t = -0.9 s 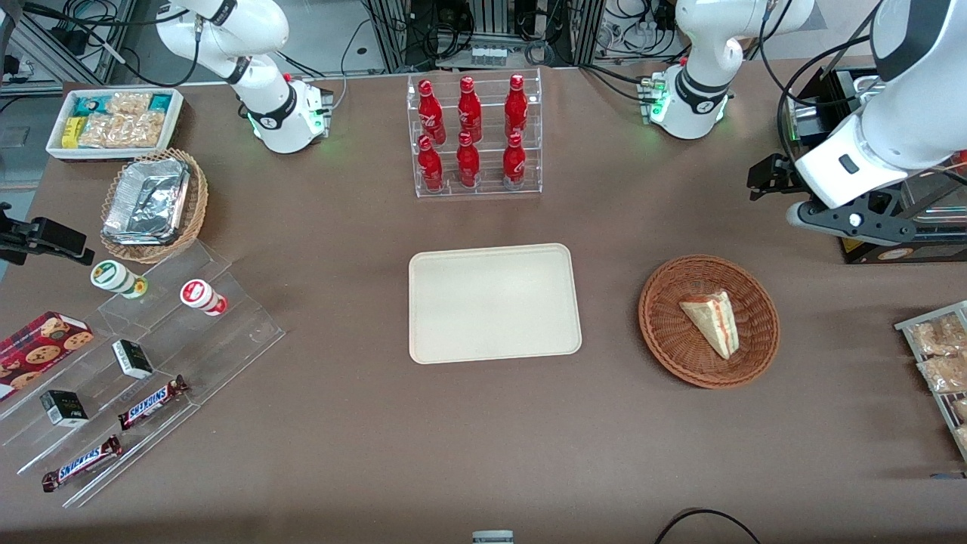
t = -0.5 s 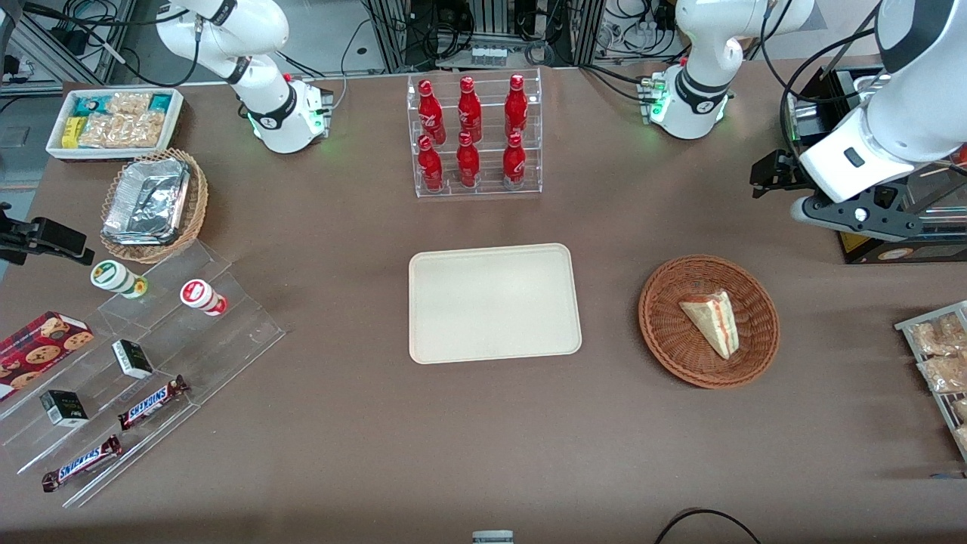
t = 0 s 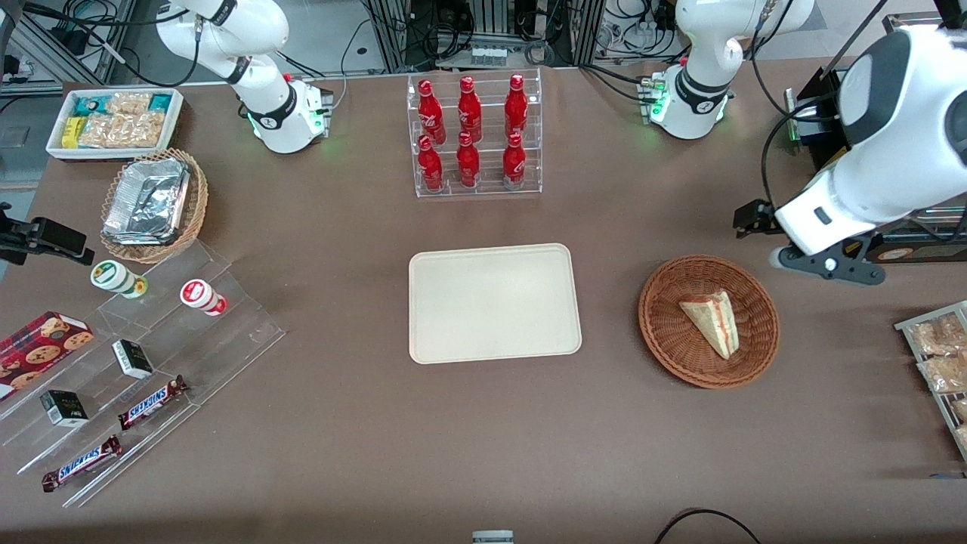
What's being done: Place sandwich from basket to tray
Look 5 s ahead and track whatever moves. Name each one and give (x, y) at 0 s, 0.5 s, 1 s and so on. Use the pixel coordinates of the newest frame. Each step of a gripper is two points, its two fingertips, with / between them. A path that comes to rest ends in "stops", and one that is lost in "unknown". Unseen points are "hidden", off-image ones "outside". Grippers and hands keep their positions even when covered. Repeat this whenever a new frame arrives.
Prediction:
triangular sandwich: (713, 322) (713, 322) (713, 322) (713, 322) (713, 322) (713, 322) (712, 323) (668, 324) (618, 325) (568, 326) (517, 309)
gripper: (740, 234)/(796, 245) (715, 268)/(765, 278) (705, 286)/(751, 290) (714, 304)/(752, 287) (706, 311)/(738, 288) (698, 321)/(728, 298) (702, 316)/(717, 305) (714, 308)/(720, 305) (660, 314)/(668, 312) (569, 309)/(577, 308) (508, 292)/(515, 291)

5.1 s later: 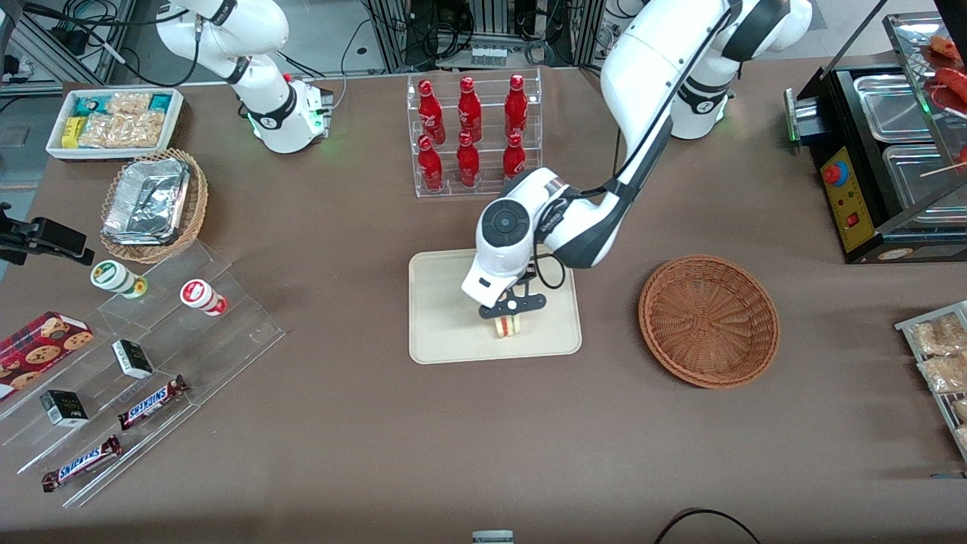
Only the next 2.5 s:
gripper: (498, 289)/(505, 288) (493, 289)/(500, 287) (477, 297)/(507, 290) (495, 307)/(541, 297) (593, 324)/(644, 319) (687, 311)/(740, 314)

